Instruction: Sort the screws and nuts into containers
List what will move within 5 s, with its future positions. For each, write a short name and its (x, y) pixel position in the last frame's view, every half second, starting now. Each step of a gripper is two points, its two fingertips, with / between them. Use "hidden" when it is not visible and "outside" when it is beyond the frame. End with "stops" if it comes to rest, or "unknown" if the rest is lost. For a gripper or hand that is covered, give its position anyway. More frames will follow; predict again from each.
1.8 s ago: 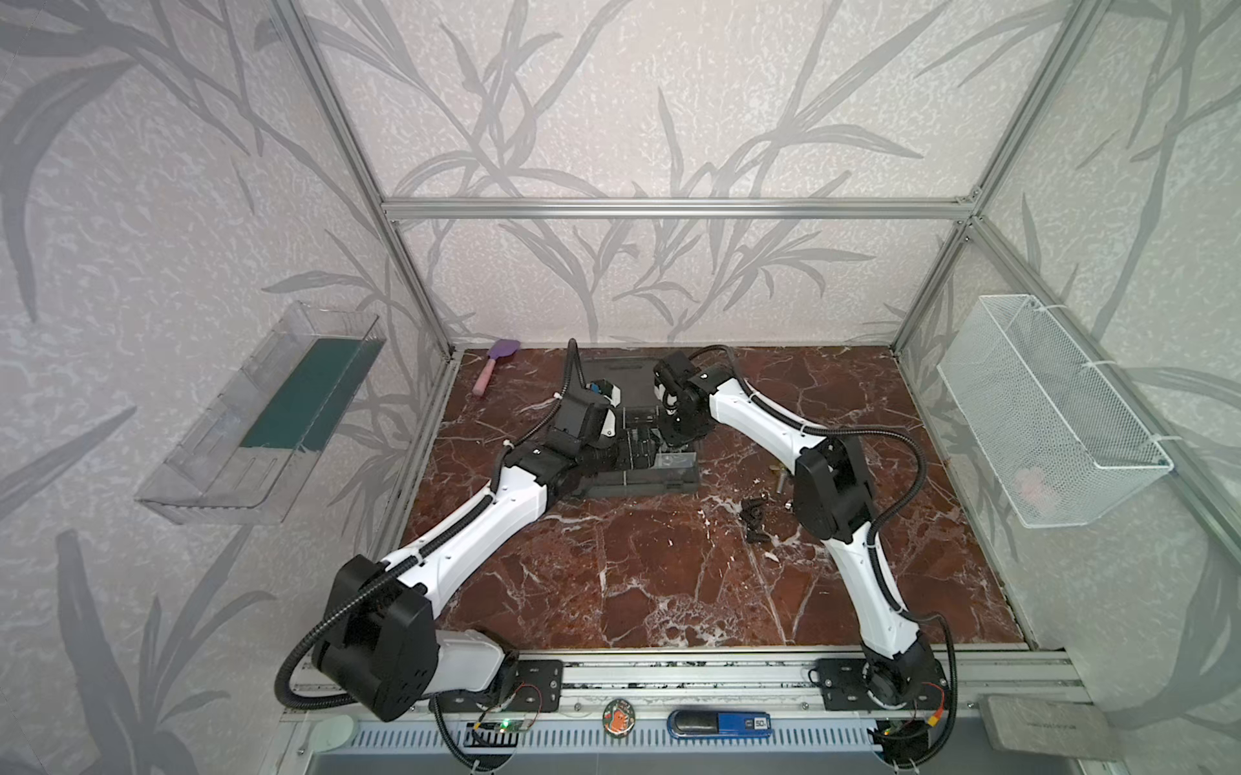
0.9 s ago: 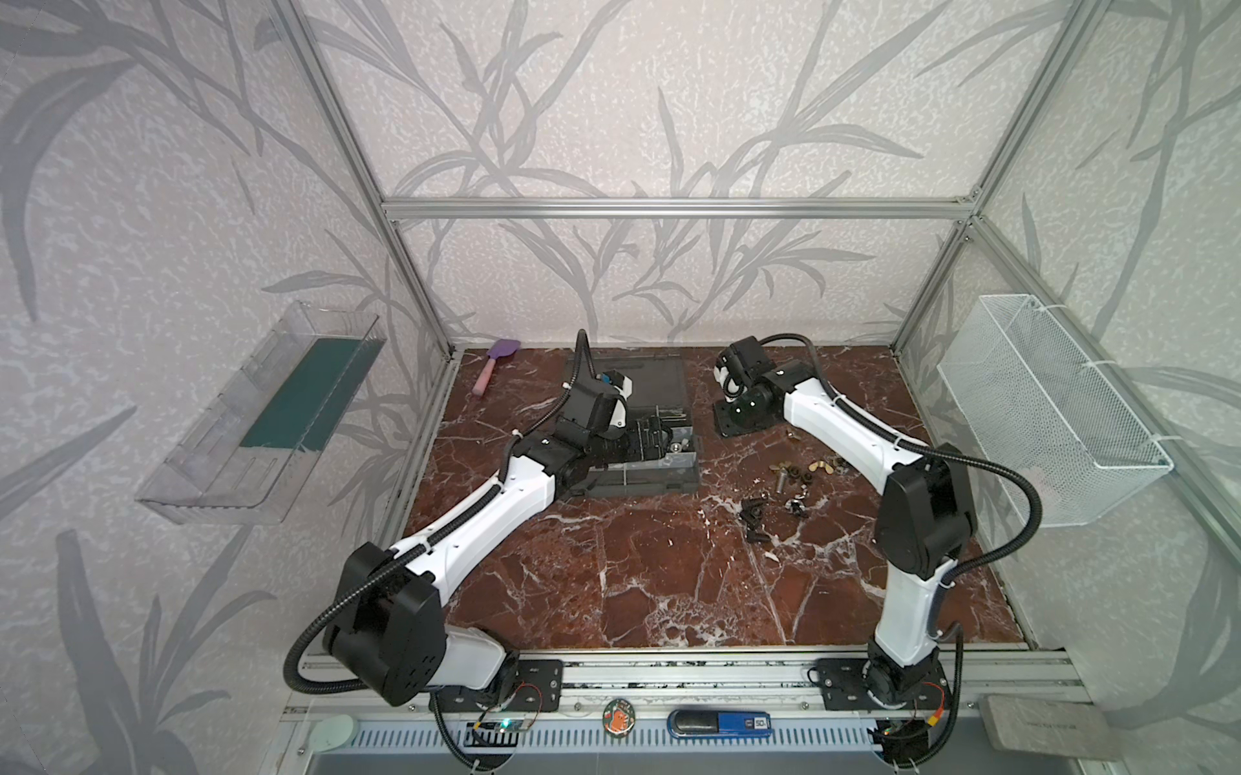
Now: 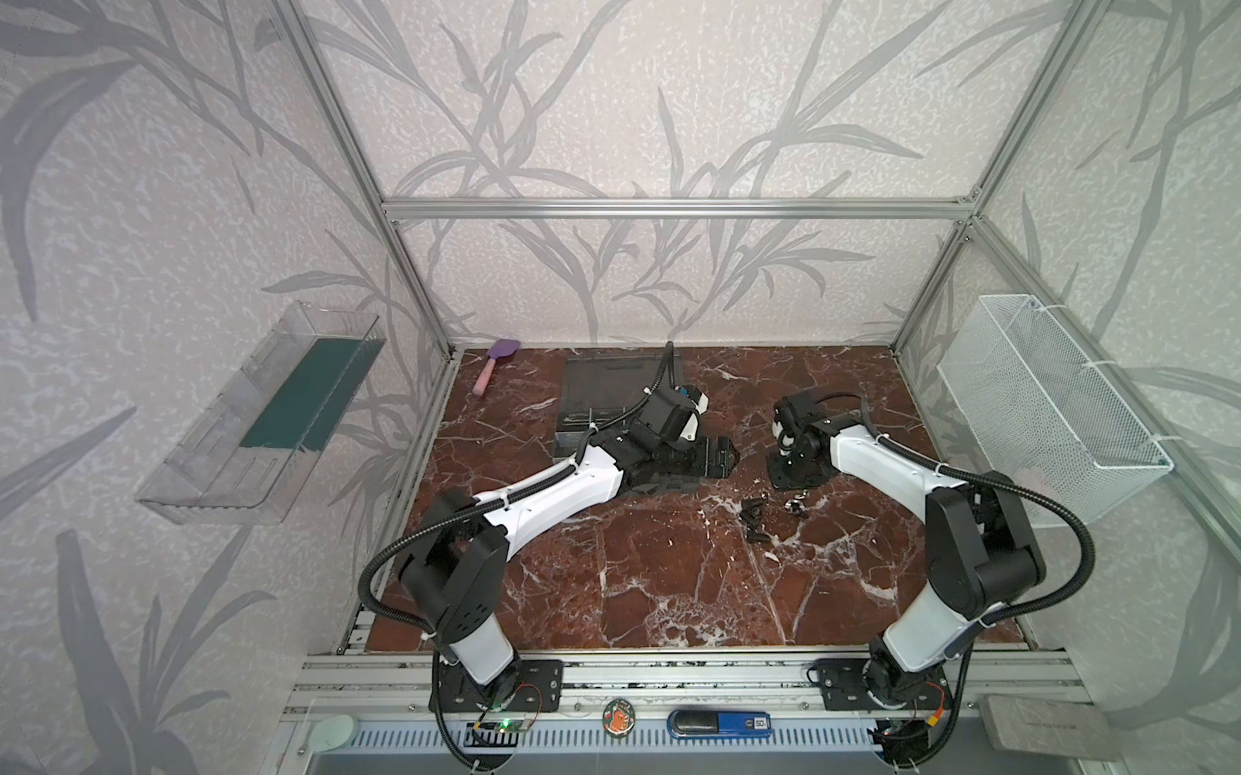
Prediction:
robot's left gripper: (696, 456)/(739, 458) (697, 454)/(740, 457) (694, 456)/(738, 460) (684, 453)/(729, 458) (640, 440)/(685, 440) (608, 443)/(654, 439) (606, 443)/(651, 438) (605, 442)/(650, 437) (622, 442)/(666, 440) (694, 479)/(737, 500) (735, 512)/(773, 540)
robot's right gripper: (774, 483)/(792, 482) (773, 491)/(787, 490) (778, 486)/(785, 486) (776, 478)/(783, 477) (729, 441)/(736, 439) (670, 465)/(677, 462) (667, 477)/(674, 474) (665, 474)/(677, 467) (703, 451)/(722, 445) (773, 450)/(820, 453) (798, 452)/(843, 464)

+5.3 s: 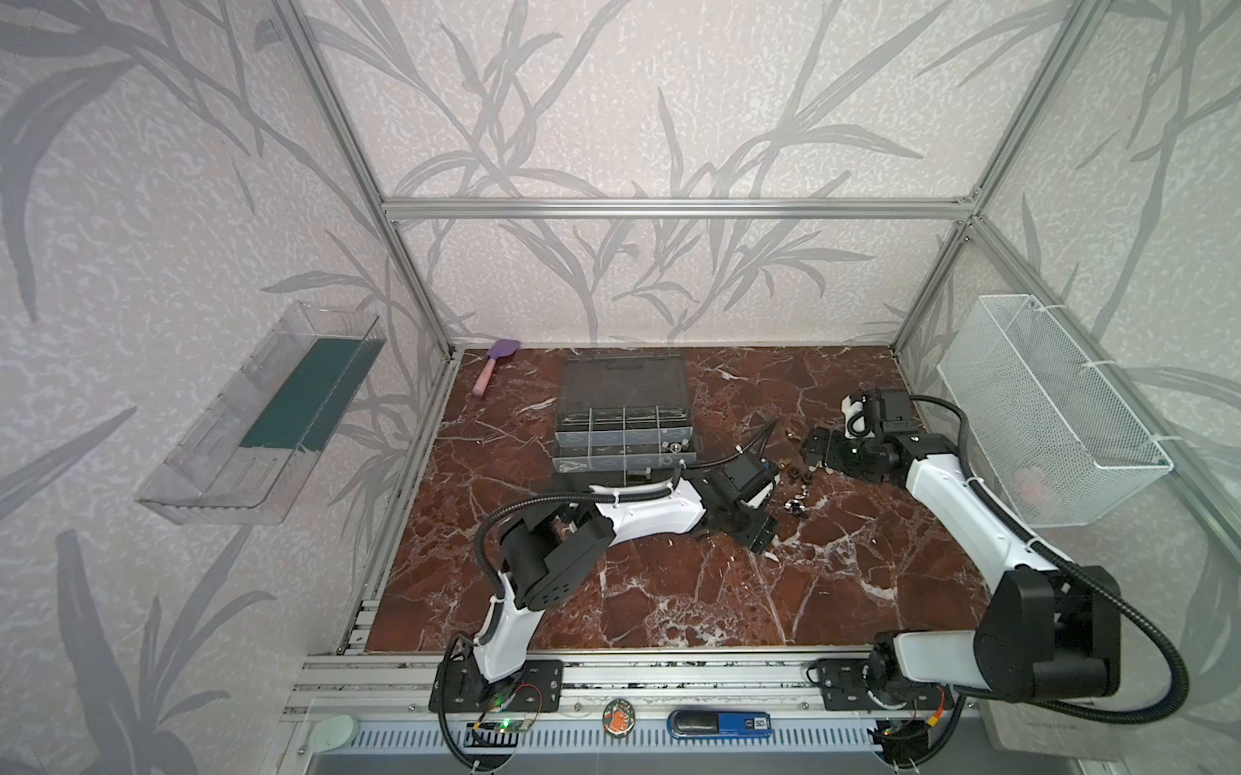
robot's left gripper: (742, 518)/(772, 539) (747, 530)/(767, 544) (752, 535)/(764, 543) (745, 538)/(753, 543) (710, 478)/(717, 481) (621, 460)/(629, 460) (585, 480)/(594, 479) (572, 481)/(580, 480) (566, 481)/(580, 478) (571, 468)/(599, 462) (618, 448)/(663, 445)
robot's right gripper: (801, 449)/(845, 463) (799, 450)/(842, 465) (800, 452)/(844, 467) (798, 450)/(840, 465) (782, 449)/(822, 463) (740, 452)/(781, 458) (717, 456)/(757, 455) (686, 461)/(723, 449) (686, 463)/(722, 451) (695, 467)/(734, 455) (722, 482)/(766, 473)

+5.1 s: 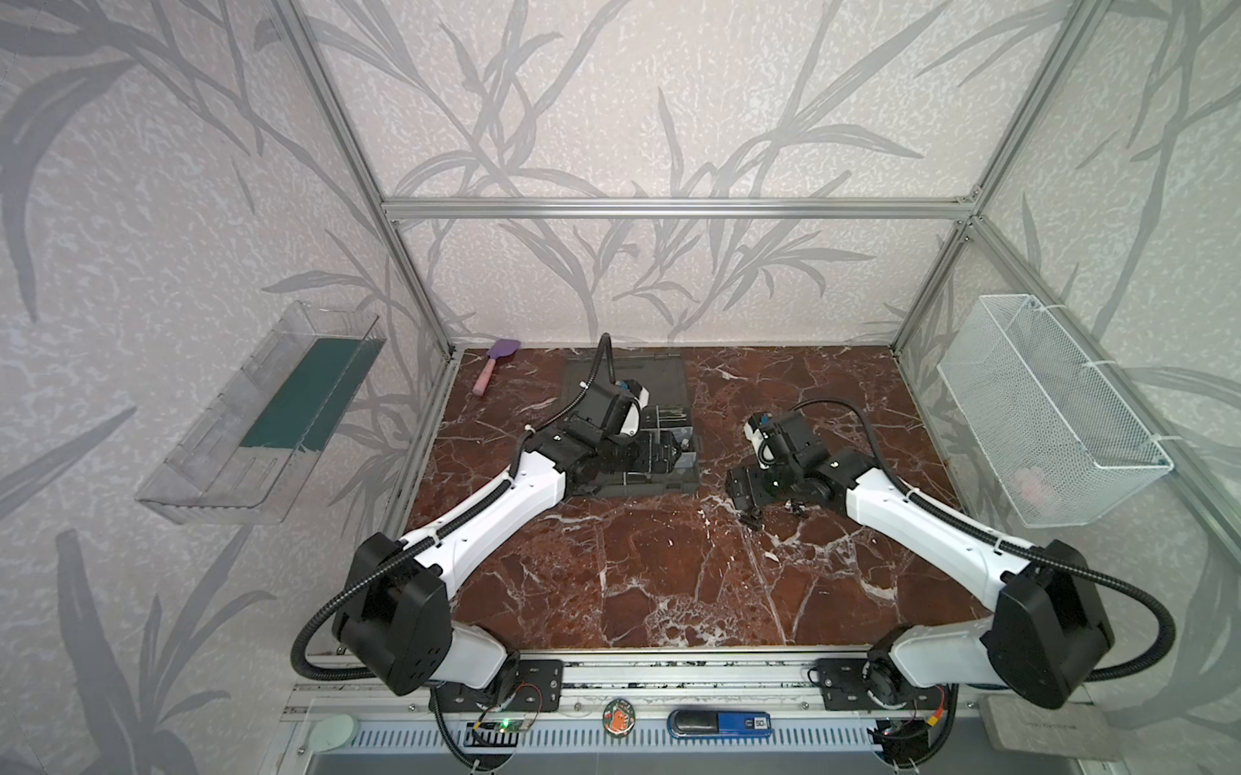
robot's left gripper: (635, 450)/(680, 451) (657, 467)/(701, 476) (657, 466)/(701, 475) (657, 466)/(701, 476) (657, 469)/(701, 479) (654, 467)/(699, 479) (645, 458)/(691, 471) (629, 449)/(676, 460) (580, 433)/(631, 436) (538, 468)/(586, 458) (531, 463)/(578, 449)
robot's right gripper: (728, 488)/(773, 479) (748, 520)/(785, 513) (743, 533)/(769, 529) (739, 528)/(760, 524) (742, 522)/(754, 520) (733, 517)/(745, 515) (725, 502)/(736, 499) (719, 480)/(730, 477) (673, 451)/(684, 447) (623, 456)/(633, 452) (598, 474)/(608, 469)

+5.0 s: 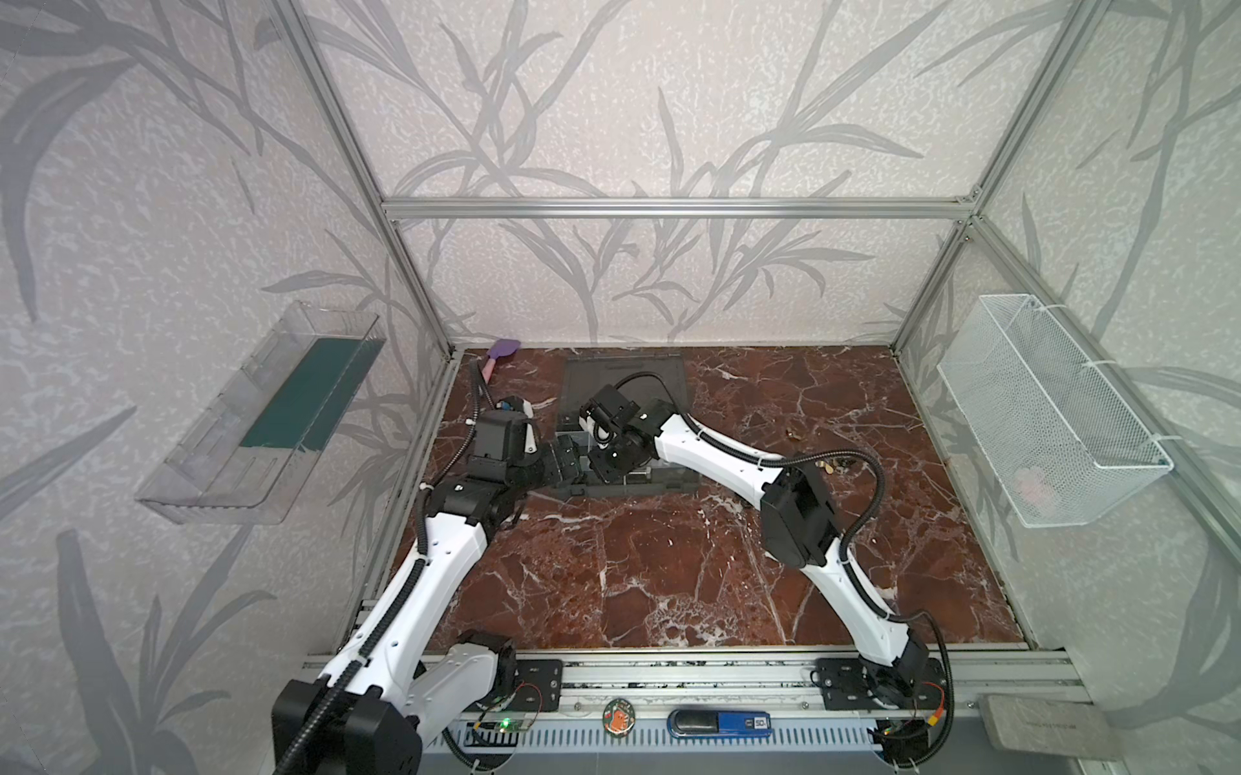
robot's left gripper: (531, 463)/(578, 449) (531, 461)/(578, 447) (538, 457)/(584, 445) (597, 447)/(643, 446) (663, 435)/(708, 442) (681, 454)/(724, 466) (708, 465)/(748, 485) (722, 457)/(760, 482) (747, 478)/(773, 498) (745, 482)/(760, 492) (741, 480)/(753, 489)
robot's right gripper: (598, 474)/(608, 469) (596, 482)/(613, 473) (630, 456)/(653, 444) (710, 459)/(752, 449) (760, 466)/(807, 466) (777, 475)/(823, 480) (789, 464)/(834, 473) (800, 463)/(844, 477) (825, 460)/(867, 480) stops

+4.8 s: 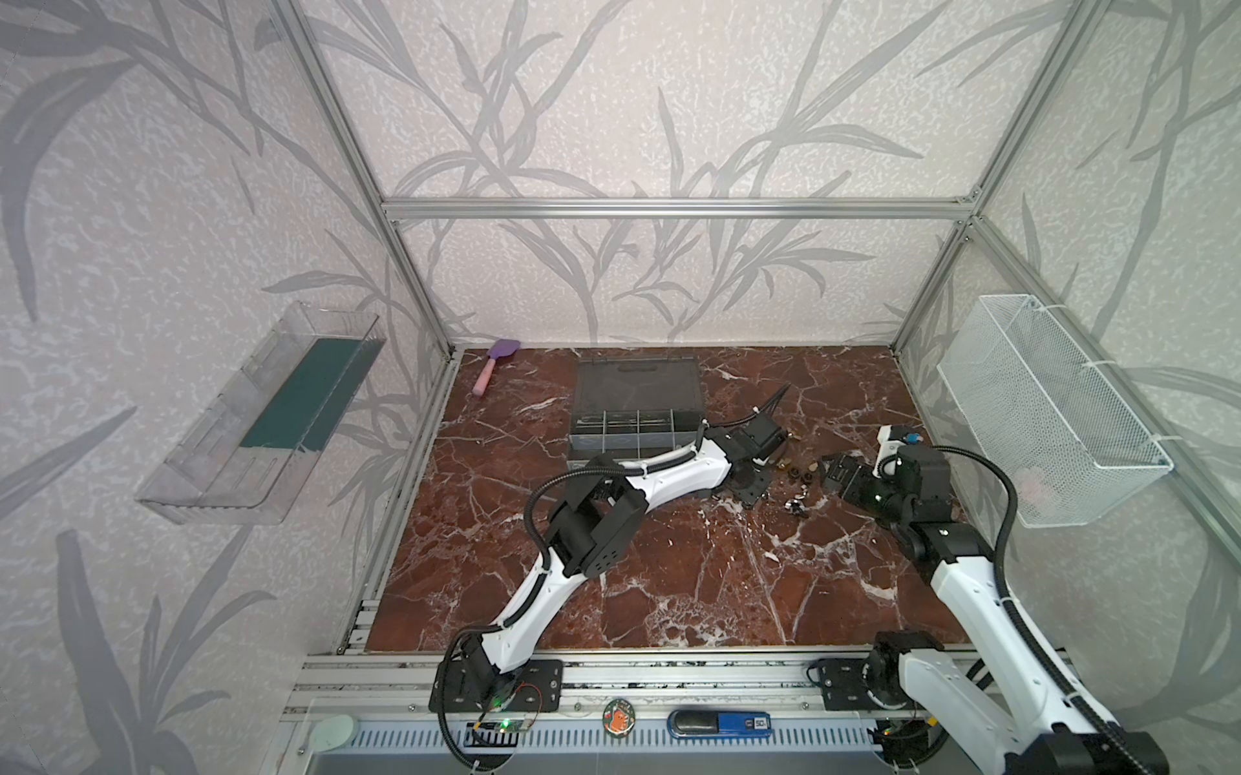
robot's left gripper: (741, 480)/(753, 488) (745, 484)/(757, 493) (748, 488)/(760, 497) (742, 490)/(750, 497) (743, 488)/(746, 490) (744, 463)/(746, 464) (654, 422)/(657, 423) (631, 459)/(634, 460) (621, 474)/(624, 475) (617, 471)/(633, 476) (623, 448)/(669, 458)
robot's right gripper: (820, 460)/(861, 480) (820, 461)/(860, 481) (819, 461)/(859, 481) (819, 460)/(859, 480) (819, 461)/(859, 481) (818, 460)/(858, 480) (771, 459)/(813, 464) (719, 466)/(762, 455) (730, 461)/(774, 453) (732, 458)/(777, 451) (747, 452)/(792, 450)

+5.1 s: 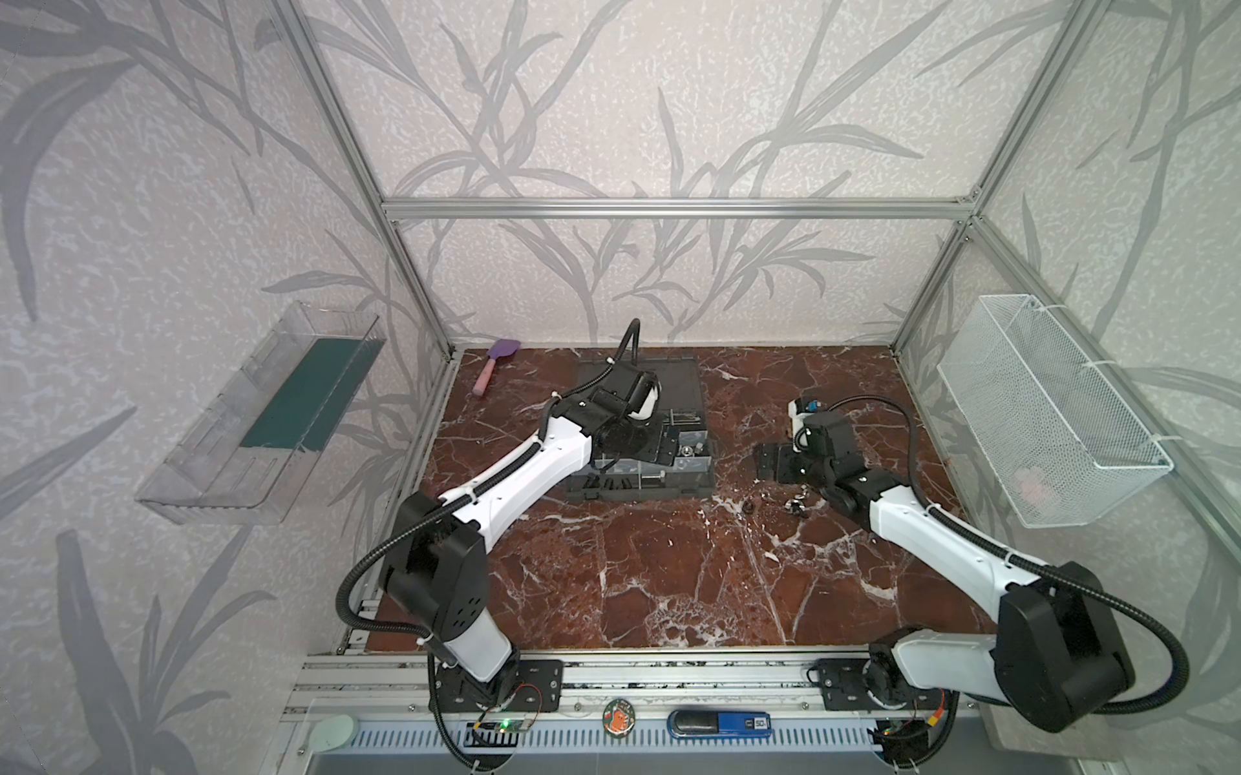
robot's left gripper: (633, 442)/(679, 450) (715, 439)/(757, 451) (725, 471)/(767, 487) (721, 469)/(764, 486) (719, 469)/(762, 487) (720, 467)/(763, 484) (720, 467)/(763, 484) (720, 467)/(762, 484) (702, 452)/(746, 473) (613, 405)/(664, 413) (542, 448)/(589, 435)
robot's right gripper: (755, 451)/(800, 452) (789, 466)/(835, 473) (803, 473)/(833, 477) (797, 467)/(822, 470) (795, 470)/(815, 472) (798, 474)/(815, 475) (805, 478)/(822, 480) (805, 479)/(816, 481) (794, 467)/(805, 468) (740, 428)/(751, 426) (639, 431)/(649, 427)

